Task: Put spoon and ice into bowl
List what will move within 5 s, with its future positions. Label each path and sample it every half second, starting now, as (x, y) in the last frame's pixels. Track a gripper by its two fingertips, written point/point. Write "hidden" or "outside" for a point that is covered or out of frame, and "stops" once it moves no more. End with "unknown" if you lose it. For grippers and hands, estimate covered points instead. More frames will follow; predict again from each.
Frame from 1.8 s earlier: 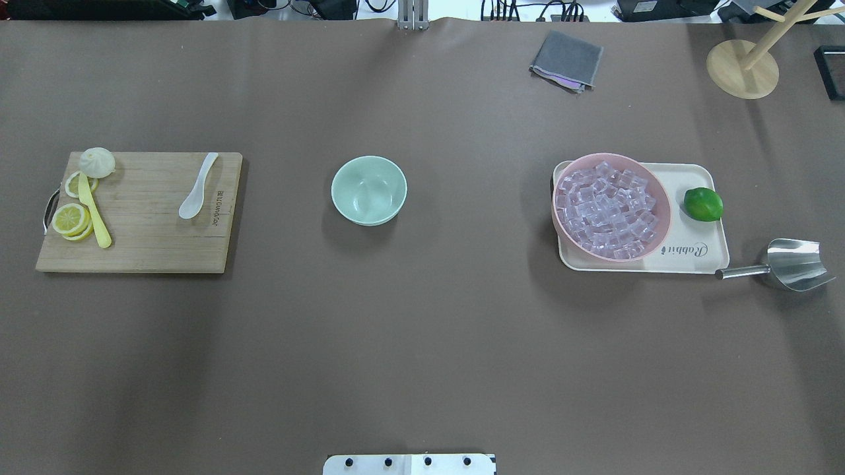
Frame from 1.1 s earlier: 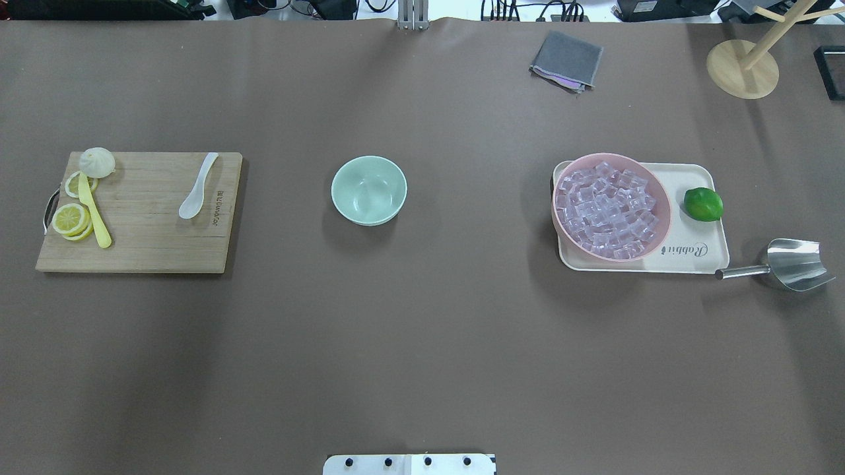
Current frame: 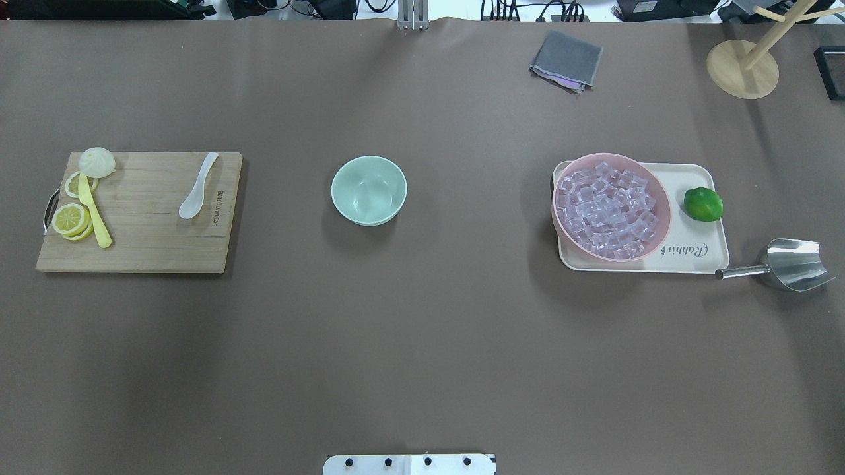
white ceramic spoon: (197, 189) (197, 189) (197, 189) (197, 189) (197, 189) (197, 189) (197, 189) (200, 188) (204, 187) (207, 186) (256, 169)
robot's left gripper: outside outside outside (54, 149)/(91, 162) (127, 169)/(172, 175) (161, 173)/(201, 177) (180, 176)/(214, 182) (189, 180)/(215, 184) (197, 182)/(211, 184) (209, 176)/(217, 178) (254, 157)/(262, 156)
robot's right gripper: outside outside (837, 178)/outside (717, 183)/(767, 179) (657, 177)/(715, 179) (624, 185)/(682, 190) (617, 188)/(674, 192) (616, 188)/(674, 192) (616, 189)/(673, 193) (616, 189)/(673, 193) (608, 187)/(665, 190)

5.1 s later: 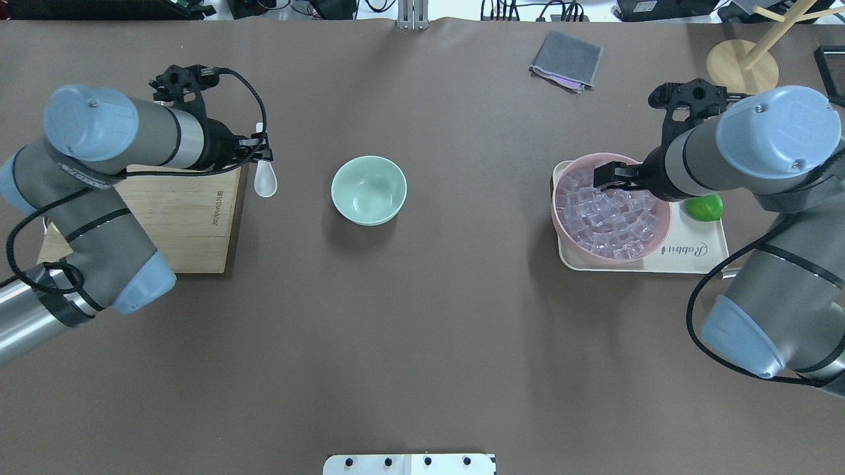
white ceramic spoon: (264, 166) (347, 185) (366, 193) (363, 184) stops
robot's left gripper: (265, 157)/(274, 155) (340, 177)/(348, 174) (358, 187)/(367, 183) (343, 189)/(381, 177) (278, 161)/(324, 157) (249, 156)/(294, 156) stops
robot's right gripper: (603, 184)/(659, 188) (576, 172)/(630, 175) (572, 173)/(625, 175) (572, 177)/(625, 180) (598, 185)/(650, 186) (613, 190)/(659, 190) (622, 191)/(658, 191) (619, 194)/(648, 193) (621, 195)/(648, 194) (624, 191)/(650, 191) (629, 190)/(649, 190)

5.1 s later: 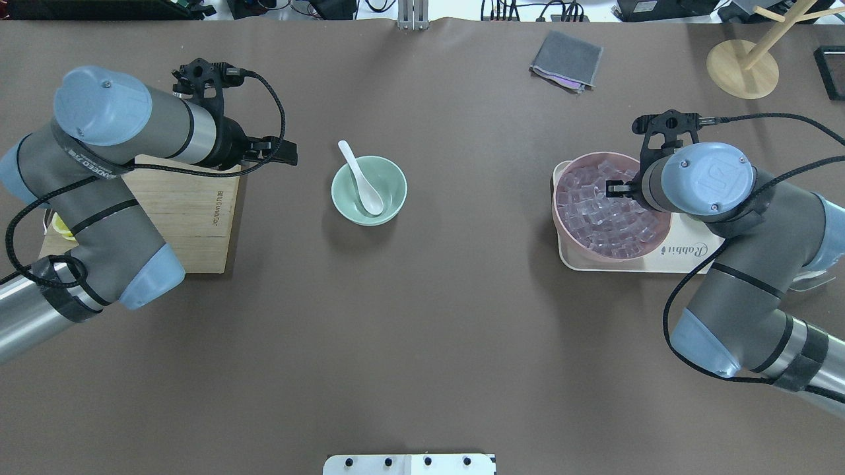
clear ice cube: (609, 189) (598, 179) (551, 155) (503, 151) (422, 162) (376, 169) hidden hidden hidden hidden (389, 218)
robot's left gripper: (248, 159)/(293, 159) (242, 152)/(287, 154) (141, 95)/(188, 108) outside/(3, 61) outside outside outside outside outside outside outside
robot's right gripper: (629, 190)/(648, 190) (619, 181)/(638, 181) (568, 158)/(587, 157) (504, 152)/(523, 152) (445, 163)/(464, 163) (398, 173)/(417, 174) (376, 195)/(394, 196) (370, 205)/(397, 206) (375, 192)/(423, 195) (440, 144)/(490, 148) (546, 120)/(598, 117)

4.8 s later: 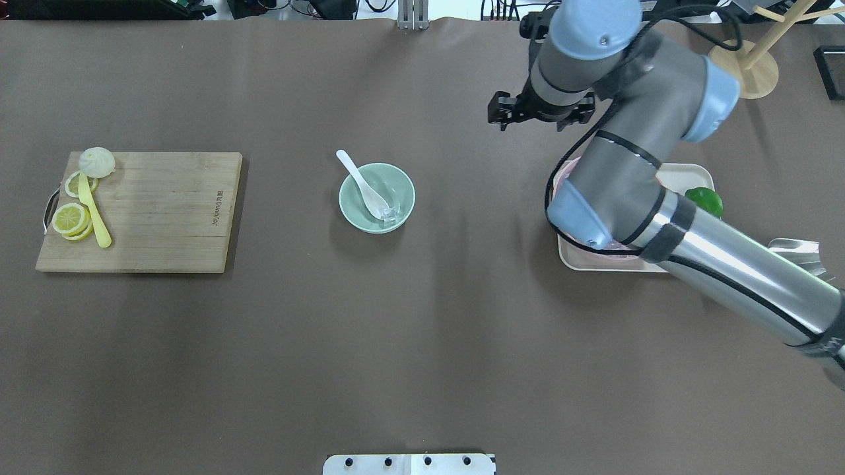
robot's right gripper: (501, 127)/(553, 127) (631, 104)/(685, 97) (799, 129)/outside outside outside outside stops

